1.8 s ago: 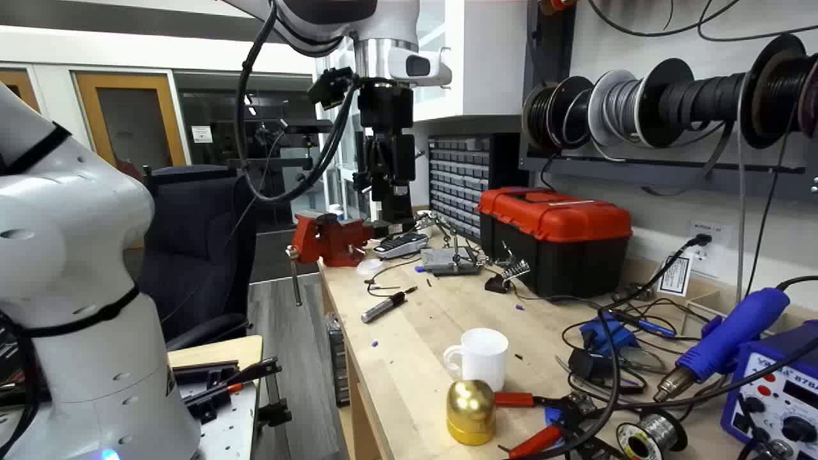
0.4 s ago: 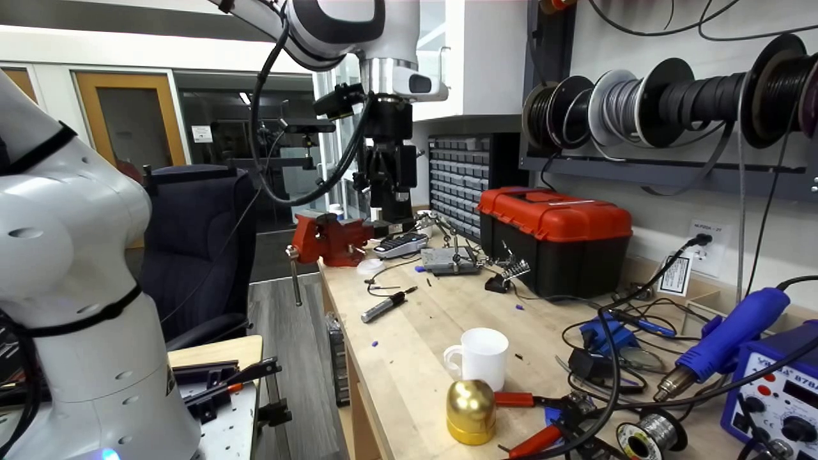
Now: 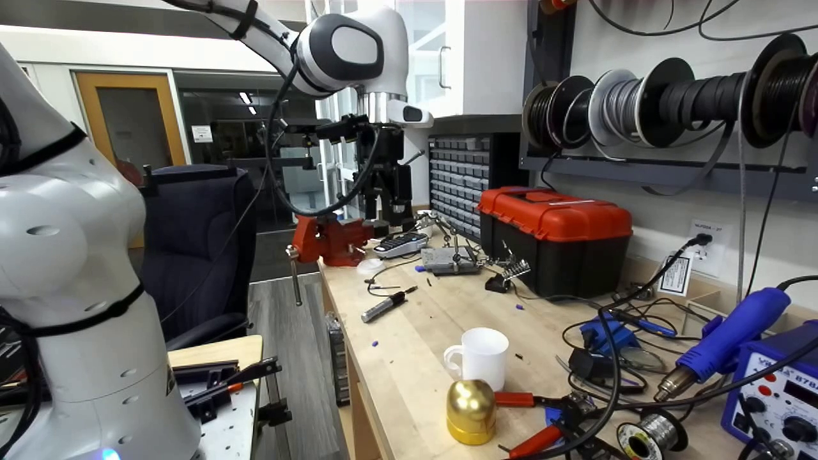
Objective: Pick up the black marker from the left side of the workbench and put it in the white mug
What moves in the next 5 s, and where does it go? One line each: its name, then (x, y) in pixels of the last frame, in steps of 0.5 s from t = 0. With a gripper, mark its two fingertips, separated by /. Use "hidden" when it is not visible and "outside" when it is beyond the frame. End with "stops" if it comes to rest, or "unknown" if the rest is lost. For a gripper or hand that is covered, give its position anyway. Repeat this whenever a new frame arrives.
black and gray marker: (383, 307) (383, 307) (383, 307) (383, 307) (383, 307) (383, 307) (383, 307) (383, 308) (385, 308) (394, 286) (405, 257)
gripper: (396, 225)/(373, 219) (395, 248)/(372, 240) (391, 265)/(368, 256) (394, 278)/(370, 271) (404, 285)/(379, 278) (409, 297)/(383, 289) (406, 303)/(381, 293) (399, 305)/(386, 300) (396, 304)/(390, 302) (406, 286)/(401, 283) (415, 247)/(410, 245)

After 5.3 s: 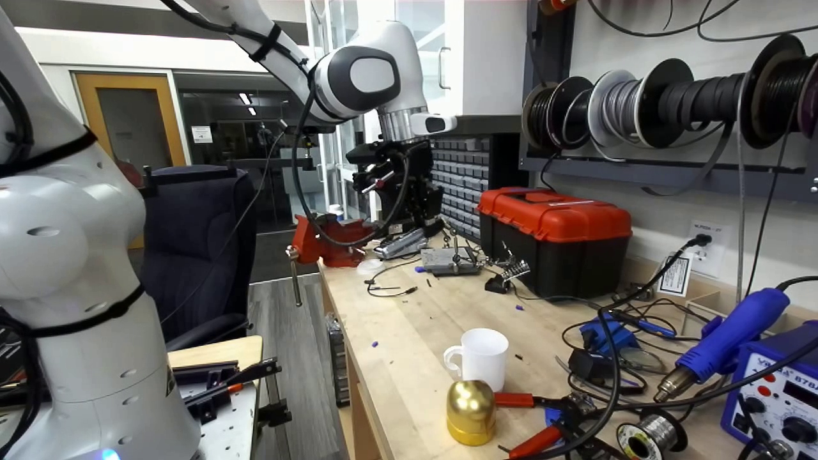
black and gray marker: (413, 238) (443, 225) (472, 225) (496, 247) (512, 267) (518, 286) (505, 301) (496, 299) (492, 294) (495, 294) (509, 290)
gripper: (429, 235)/(425, 233) (462, 222)/(457, 221) (490, 217)/(484, 215) (520, 252)/(515, 249) (540, 272)/(534, 267) (540, 287)/(535, 282) (526, 305)/(523, 299) (513, 294)/(511, 289) (508, 290)/(506, 285) (511, 289)/(509, 284) (525, 284)/(523, 279)

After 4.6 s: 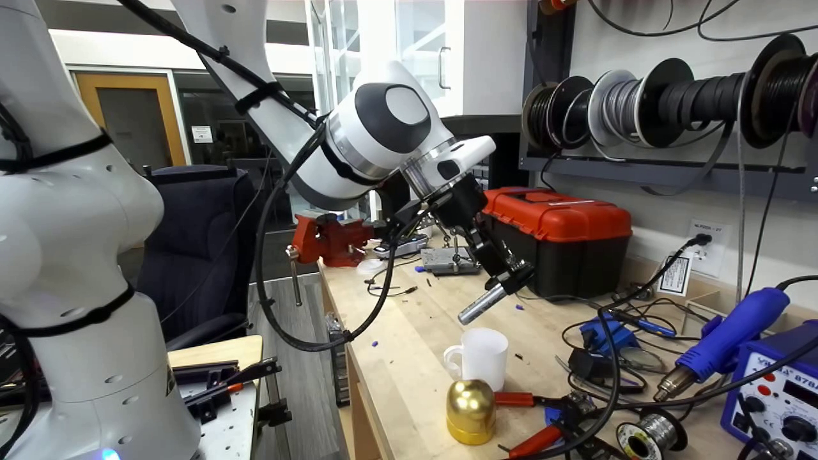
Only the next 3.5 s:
black and gray marker: (496, 294) (513, 289) (515, 295) (516, 301) (515, 308) (508, 325) (499, 337) (495, 337)
gripper: (513, 288)/(511, 284) (529, 283)/(527, 278) (536, 287)/(534, 282) (532, 298)/(530, 293) (531, 302)/(529, 297) (525, 309)/(523, 304) (517, 319)/(512, 303) (504, 328)/(500, 304)

